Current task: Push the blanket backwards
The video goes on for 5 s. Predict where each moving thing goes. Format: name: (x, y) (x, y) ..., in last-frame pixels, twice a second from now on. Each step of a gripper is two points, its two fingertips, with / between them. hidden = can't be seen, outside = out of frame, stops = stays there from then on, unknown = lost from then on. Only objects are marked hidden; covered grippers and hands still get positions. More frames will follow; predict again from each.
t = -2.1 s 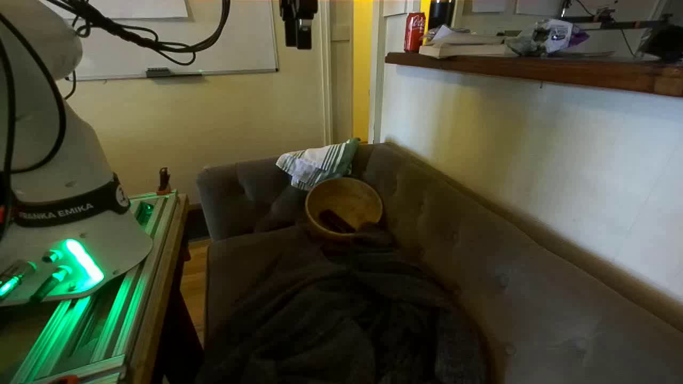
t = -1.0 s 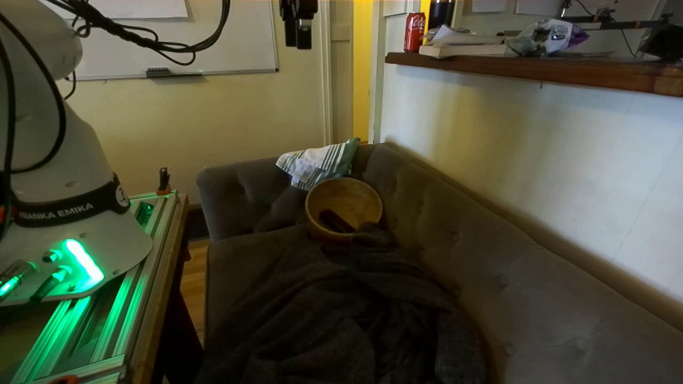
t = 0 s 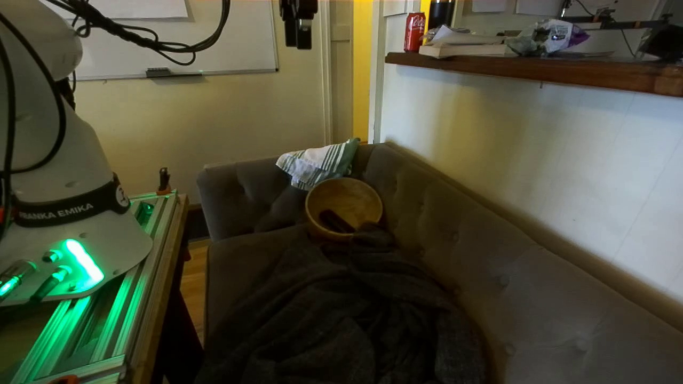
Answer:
gripper: (306, 48)/(295, 47) (311, 55)/(299, 52) (343, 94)/(332, 81) (348, 163)/(344, 142) (330, 227)/(338, 198) (318, 249)/(333, 219) (327, 258)/(345, 229) (329, 306)/(354, 277) (330, 332)/(359, 306) (340, 336)/(368, 311) (341, 340)/(369, 319)

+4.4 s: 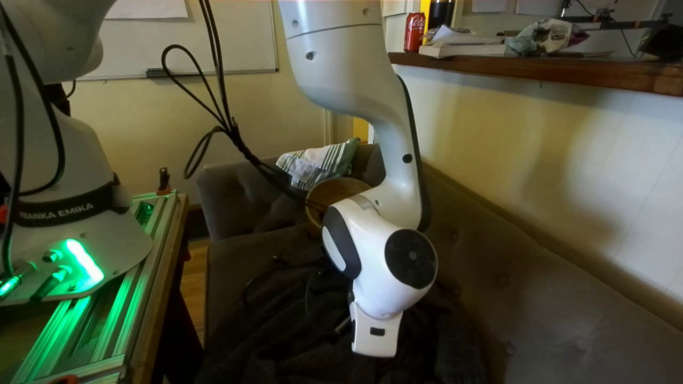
dark grey blanket: (346, 322) (346, 322) (346, 322) (346, 322) (346, 322) (346, 322) (346, 322) (346, 320) (351, 311) (359, 302) (368, 295)
gripper: (335, 334)/(364, 309) (343, 337)/(371, 314) (334, 352)/(364, 334) (338, 340)/(363, 324) (344, 341)/(356, 334) (344, 335)/(345, 334) (342, 321)/(343, 320) (356, 302)/(357, 300) (365, 260)/(366, 258) (364, 220)/(365, 218) (362, 221)/(363, 218)

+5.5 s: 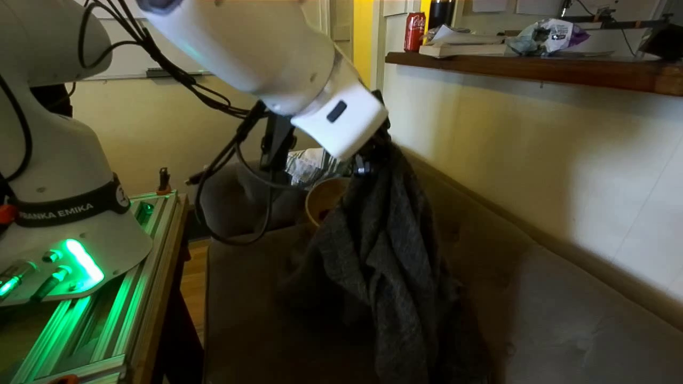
dark grey blanket: (386, 271) (412, 203) (410, 171) (373, 194) (364, 203) (356, 212) (352, 221) (359, 237) (368, 265) (373, 288) (374, 292)
gripper: (391, 156)/(391, 154) (429, 25)/(428, 21) outside outside outside outside (349, 18)/(348, 18) (357, 43)/(355, 43) (385, 111)/(384, 111) (403, 165)/(402, 164) (402, 169)/(401, 168)

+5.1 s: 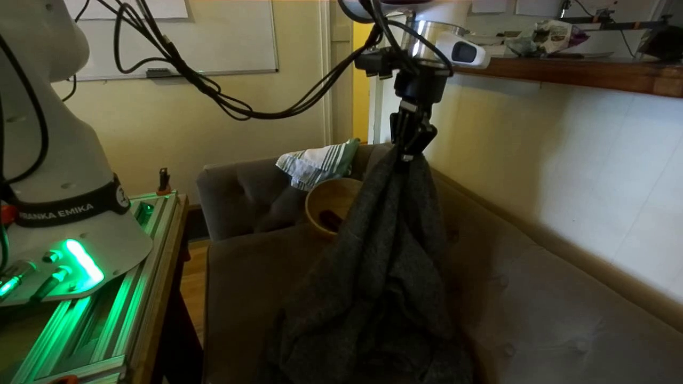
dark grey blanket: (374, 292) (371, 305) (368, 319) (367, 324) stops
gripper: (401, 173)/(400, 172) (379, 256)/(378, 255) (372, 292)/(372, 290) (371, 299)/(371, 298) (329, 338)/(328, 336) (322, 356)/(320, 337) (328, 368)/(327, 322) (308, 337)/(312, 289) (310, 325)/(316, 280) (303, 345)/(307, 301) (306, 349)/(307, 305)

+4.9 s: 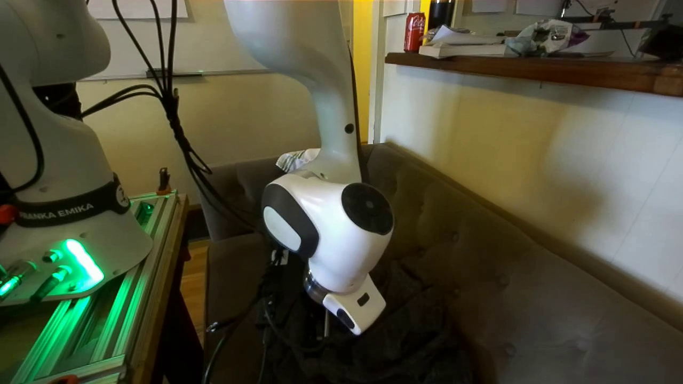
gripper: (306, 347)/(308, 303) (273, 374)/(271, 327) (270, 345)/(265, 305) (282, 345)/(277, 304) (305, 343)/(302, 304) (286, 382)/(288, 341) (292, 345)/(288, 310) (300, 351)/(296, 315) (305, 351)/(304, 324) (303, 340)/(303, 332) (300, 320)/(300, 320)

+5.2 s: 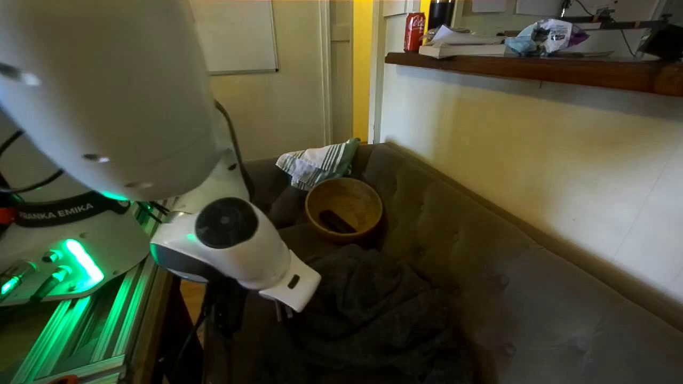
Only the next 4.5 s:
dark grey blanket: (365, 322) (367, 313) (366, 310) (366, 309) (374, 299) (388, 278) (399, 264) (406, 260) (412, 265) (416, 269)
gripper: (297, 299)/(297, 299) (310, 262)/(310, 262) (307, 257)/(307, 257) (305, 255)/(305, 255) (321, 235)/(321, 235) (361, 196)/(361, 196) (372, 175)/(372, 175) (404, 185)/(404, 185) (414, 189)/(414, 189) (426, 185)/(426, 185)

